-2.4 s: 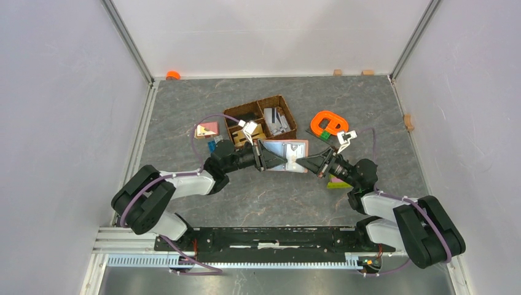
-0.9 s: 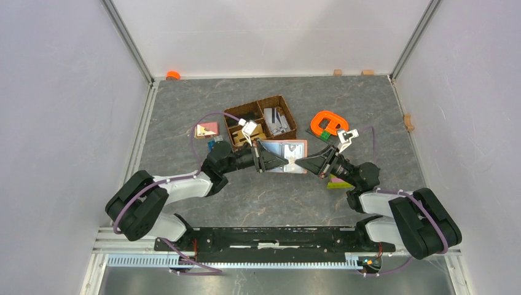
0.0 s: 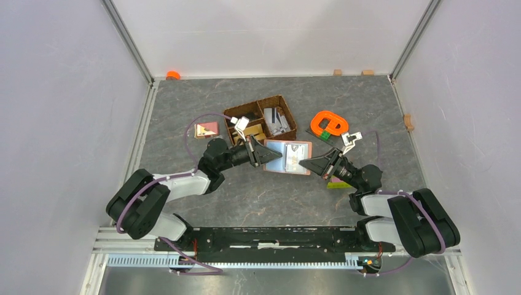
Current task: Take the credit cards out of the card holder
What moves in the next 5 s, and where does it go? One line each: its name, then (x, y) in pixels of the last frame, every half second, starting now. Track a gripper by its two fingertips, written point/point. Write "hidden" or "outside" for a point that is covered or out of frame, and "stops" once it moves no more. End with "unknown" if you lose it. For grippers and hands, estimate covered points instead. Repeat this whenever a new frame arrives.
robot's left gripper: (282, 154)/(282, 154) (282, 157)/(282, 157) (286, 160)/(286, 160) (285, 159)/(286, 159) (287, 161)/(288, 162) (285, 162)/(287, 163) (287, 163)/(288, 163) stops

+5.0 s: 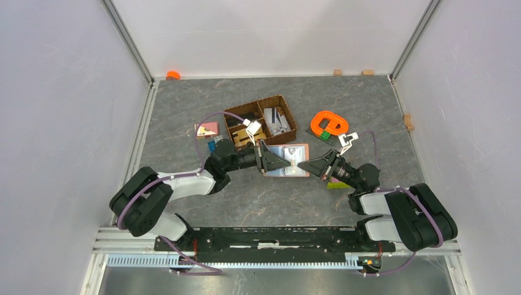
pink card holder with blue sleeves: (287, 161) (287, 161) (287, 161) (286, 162) (286, 162) (287, 162) (289, 163) (290, 161) (294, 159) (298, 156) (300, 153)
white credit card: (294, 161) (294, 161) (294, 161) (294, 161) (294, 161) (293, 162) (292, 162) (291, 162) (286, 159) stops
robot's left gripper: (290, 163)/(290, 163) (282, 158)/(283, 158) (285, 159)/(286, 159) (286, 161)/(287, 161) (289, 161)/(290, 161) (289, 160)/(289, 160) (287, 161)/(287, 161) (286, 161)/(286, 161) (283, 157)/(283, 157) stops
robot's right gripper: (299, 163)/(299, 163) (299, 163)/(299, 163) (299, 163)/(299, 163) (299, 163)/(299, 163) (299, 163)/(299, 163) (300, 163)/(300, 163) (301, 164)/(301, 164) (302, 163)/(302, 163) (306, 161)/(306, 161) (311, 157)/(311, 157) (312, 156)/(312, 156)

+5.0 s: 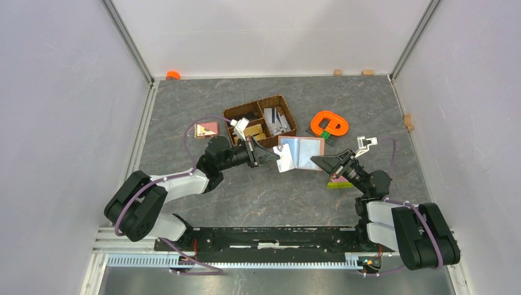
pink card holder with blue sleeves: (300, 153) (316, 148) (324, 147) (325, 149) (318, 152) (304, 150) (300, 150) (300, 152) (299, 152) (295, 155) (290, 158)
white credit card: (283, 158) (280, 146) (277, 132) (275, 121) (272, 122) stops
robot's left gripper: (279, 156)/(279, 156) (274, 151)/(274, 151) (275, 121)/(275, 121) (271, 117)/(271, 117) (263, 117)/(271, 112) (265, 153)/(278, 151) (281, 149)/(287, 151) (269, 147)/(279, 146) (254, 143)/(265, 147) (257, 139)/(266, 147) (262, 142)/(271, 151)
robot's right gripper: (312, 156)/(312, 156) (322, 152)/(322, 152) (330, 153)/(330, 153) (331, 153)/(331, 153) (324, 155)/(324, 155) (315, 154)/(315, 154) (312, 153)/(312, 153) (312, 154)/(312, 154) (313, 155)/(313, 155) (309, 158)/(309, 158) (303, 161)/(303, 161)

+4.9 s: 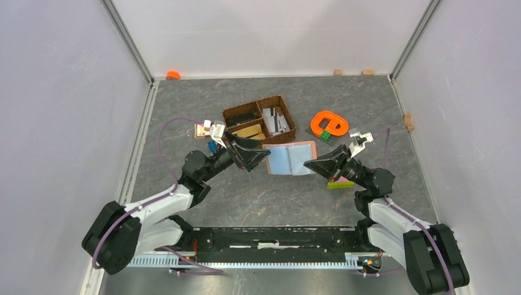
pink card holder with blue sleeves: (291, 158) (290, 157) (289, 156) (291, 156) (290, 158) (289, 159) (288, 159) (287, 160) (286, 160) (283, 161) (280, 161)
robot's left gripper: (261, 141)/(269, 150) (270, 145)/(275, 154) (272, 149)/(276, 153) (277, 152)/(278, 153) (277, 155)/(277, 155) (276, 155)/(276, 155) (277, 154)/(277, 154) (279, 153)/(279, 153) (278, 155)/(281, 156) (274, 155)/(284, 157) (272, 156)/(284, 158)
robot's right gripper: (305, 161)/(305, 161) (302, 162)/(302, 162) (303, 157)/(303, 157) (304, 157)/(304, 157) (302, 160)/(305, 158) (303, 159)/(306, 157) (302, 159)/(303, 159) (295, 161)/(295, 161) (293, 164)/(293, 164) stops

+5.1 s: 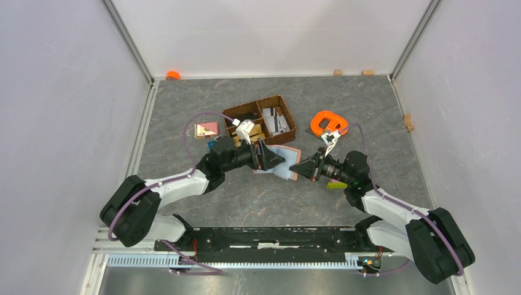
pink card holder with blue sleeves: (279, 161) (279, 161) (279, 161) (277, 156) (279, 156) (286, 152) stops
robot's left gripper: (273, 156)/(284, 159) (278, 158)/(285, 160) (280, 159)/(284, 160) (276, 154)/(280, 154) (281, 156)/(284, 156) (275, 154)/(284, 155) (282, 158)/(290, 162) (276, 158)/(289, 162) (279, 159)/(290, 163) (282, 161)/(283, 161) (284, 159)/(284, 159)
robot's right gripper: (290, 167)/(290, 167) (290, 166)/(290, 166) (289, 167)/(291, 165) (291, 165)/(293, 163) (291, 163)/(291, 163) (297, 160)/(297, 160) (299, 159)/(299, 159) (299, 160)/(299, 160) (296, 163)/(296, 163) (297, 163)/(298, 162) (299, 160)/(300, 160)

